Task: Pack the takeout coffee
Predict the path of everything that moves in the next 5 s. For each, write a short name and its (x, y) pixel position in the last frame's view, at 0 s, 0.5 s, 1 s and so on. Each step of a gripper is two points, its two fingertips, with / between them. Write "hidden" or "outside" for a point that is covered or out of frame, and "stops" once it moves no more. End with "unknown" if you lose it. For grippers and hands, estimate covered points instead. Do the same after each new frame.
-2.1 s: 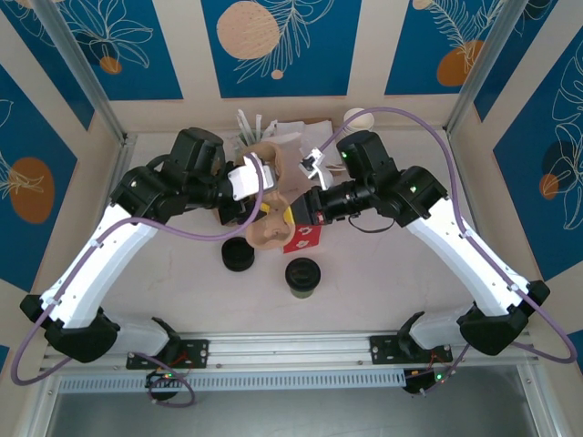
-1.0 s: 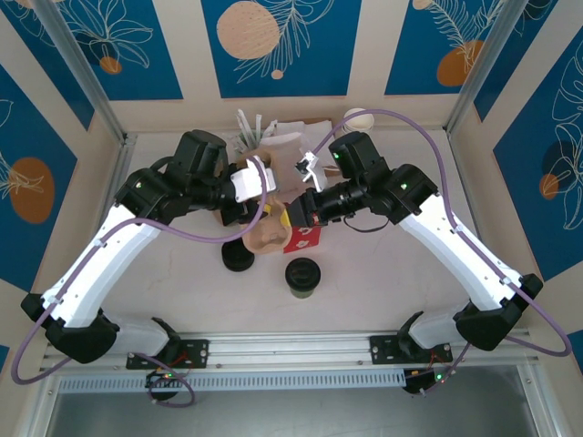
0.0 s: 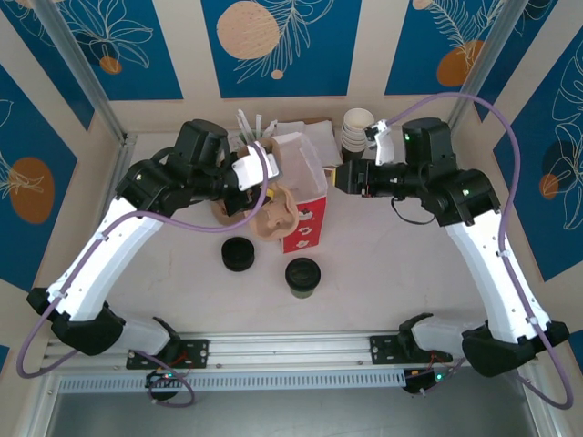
brown pulp cup carrier: (268, 188) (271, 184) (274, 182) (279, 179) (298, 179) (323, 190) (337, 197) (340, 201) (344, 206) stops
red and white paper bag: (297, 190) (297, 190) (297, 190) (305, 186) (331, 185) (351, 207) (355, 214) (352, 215) stops
robot's left gripper: (267, 181)/(271, 193) (269, 176)/(274, 188) (271, 173)/(276, 186) (279, 170)/(284, 182) (296, 167)/(301, 179) (326, 184)/(330, 195) (341, 187)/(345, 197) (346, 193)/(349, 202) (343, 197)/(346, 205) (344, 203)/(347, 211) (345, 204)/(348, 211)
robot's right gripper: (332, 176)/(343, 176) (321, 158)/(333, 158) (315, 162)/(323, 162) (323, 160)/(323, 160) (354, 161)/(354, 161) (373, 195)/(374, 195) (373, 195)/(373, 195) (371, 189)/(371, 189) (369, 190)/(369, 190) stops

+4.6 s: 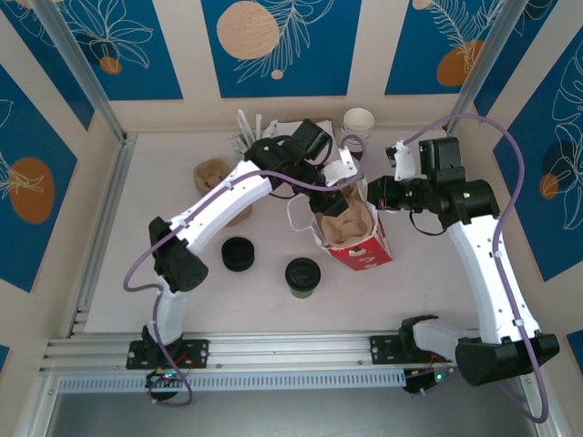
brown pulp cup carrier: (345, 208) (347, 208) (349, 208) (352, 210) (357, 213) (362, 214) (368, 216) (373, 218) stops
red and white paper bag: (351, 218) (351, 219) (352, 221) (355, 222) (361, 224) (365, 225) (370, 226) stops
robot's left gripper: (344, 203)/(347, 211) (345, 203)/(349, 211) (348, 205)/(351, 212) (356, 208)/(359, 216) (359, 210)/(362, 218) (368, 212)/(370, 220) (372, 216)/(375, 223) (374, 218)/(377, 226) (373, 219)/(376, 227) (370, 226)/(372, 234) (371, 228)/(372, 237)
robot's right gripper: (366, 192)/(367, 192) (368, 193)/(368, 193) (374, 195)/(374, 195) (377, 197)/(378, 197) (378, 198)/(378, 198) (390, 200)/(390, 200) (397, 203)/(398, 203) (402, 205)/(402, 205) stops

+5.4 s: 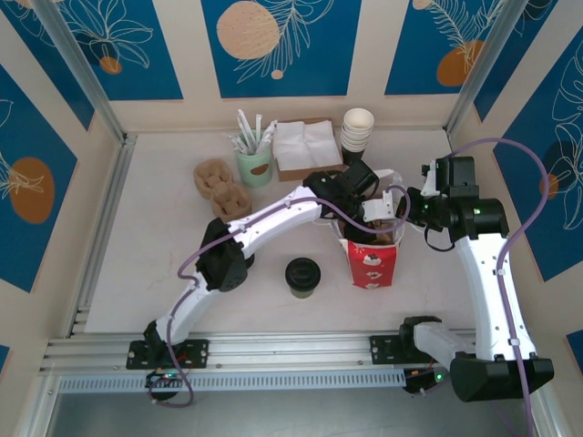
brown pulp cup carrier: (373, 224) (373, 225) (372, 227) (367, 233) (359, 244) (358, 247) (358, 247) (358, 247) (364, 240) (358, 225) (357, 220)
robot's left gripper: (373, 231)/(374, 239) (374, 232)/(375, 241) (374, 226)/(377, 248) (368, 218)/(372, 245) (372, 187)/(379, 220) (348, 172)/(363, 205) (318, 185)/(335, 218) (312, 185)/(330, 217) stops
robot's right gripper: (403, 207)/(403, 207) (403, 208)/(403, 208) (403, 208)/(403, 208) (403, 205)/(403, 205) (394, 207)/(394, 207) (395, 191)/(410, 197) (391, 181)/(407, 185) (387, 187)/(400, 190) (388, 187)/(389, 187) (393, 179)/(394, 179) (389, 176)/(390, 176)

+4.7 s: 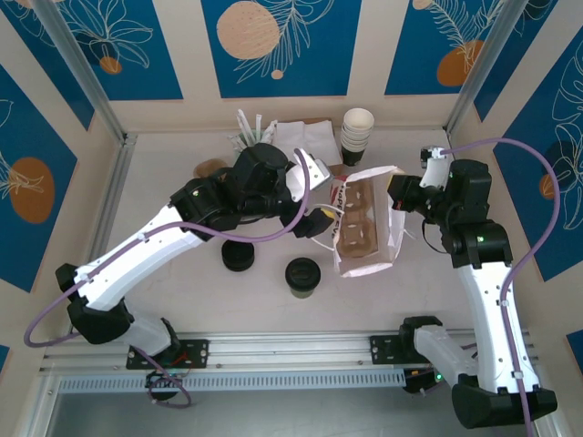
brown pulp cup carrier: (356, 219) (357, 220) (358, 237) stops
robot's left gripper: (310, 183)/(330, 214) (309, 183)/(330, 214) (296, 186)/(319, 216) (279, 213)/(303, 242) (279, 239)/(306, 262) (279, 260)/(309, 280) (285, 265)/(315, 281) (286, 266)/(315, 280) (290, 268)/(317, 282) stops
robot's right gripper: (391, 178)/(392, 178) (388, 179)/(389, 179) (387, 187)/(388, 187) (390, 182)/(398, 188) (400, 165)/(415, 175) (402, 170)/(418, 180) stops

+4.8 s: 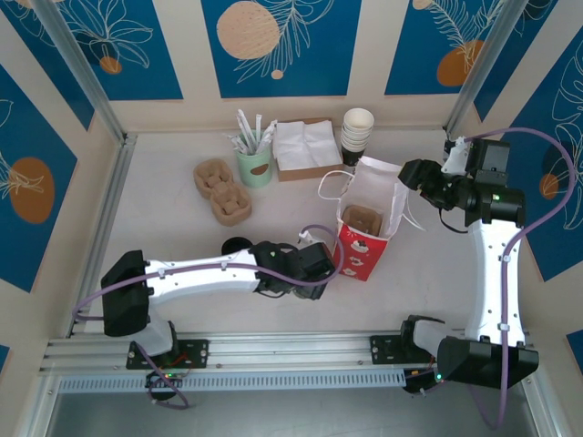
brown pulp cup carrier: (358, 239) (358, 239) (358, 239) (358, 239) (358, 239) (358, 239) (355, 236) (347, 230) (334, 230) (320, 232) (308, 233)
red and white paper bag: (368, 218) (368, 218) (368, 218) (368, 218) (368, 218) (368, 218) (364, 216) (351, 212) (335, 214) (319, 218) (304, 221)
green coffee cup with black lid: (302, 277) (303, 276) (303, 276) (301, 272) (291, 254) (290, 239) (292, 228) (291, 225) (292, 217) (293, 208) (294, 199)
robot's left gripper: (291, 268)/(317, 282) (292, 267)/(319, 280) (295, 267)/(318, 278) (290, 262)/(314, 273) (276, 243)/(300, 253) (272, 225)/(298, 236) (272, 216)/(298, 228) (271, 213)/(297, 226) (262, 204)/(288, 218) (252, 188)/(279, 203) (271, 186)/(298, 202)
robot's right gripper: (402, 173)/(417, 184) (402, 174)/(417, 184) (401, 174)/(416, 185) (401, 168)/(416, 177) (385, 153)/(402, 154) (371, 164)/(387, 158) (370, 173)/(382, 166) (375, 165)/(376, 165) (342, 166)/(343, 165) (337, 166)/(338, 166) (325, 172)/(325, 172)

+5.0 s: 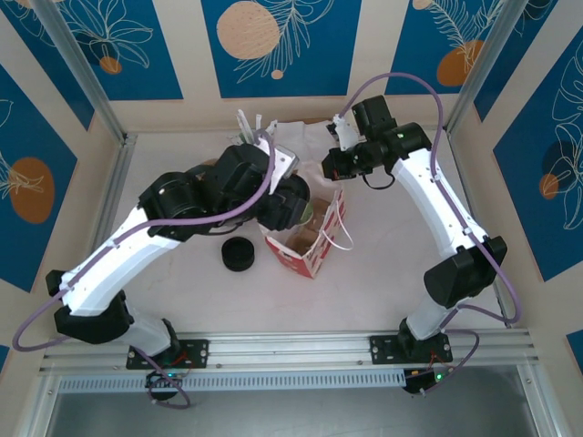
green coffee cup with black lid: (294, 199) (303, 208) (312, 217) hidden hidden hidden hidden hidden hidden hidden hidden
robot's left gripper: (271, 186)/(298, 202) (284, 198)/(309, 213) (297, 200)/(321, 214) (298, 202)/(321, 218) (290, 214)/(313, 229) (290, 205)/(314, 220) (290, 206)/(314, 220) (290, 204)/(314, 218) (289, 204)/(312, 217) (287, 207)/(310, 221) (283, 205)/(306, 218)
robot's right gripper: (325, 172)/(325, 172) (319, 171)/(320, 171) (315, 177)/(315, 177) (313, 179)/(313, 179) (311, 180)/(312, 180) (307, 179)/(307, 179) (305, 183)/(306, 183) (305, 181)/(305, 181) stops

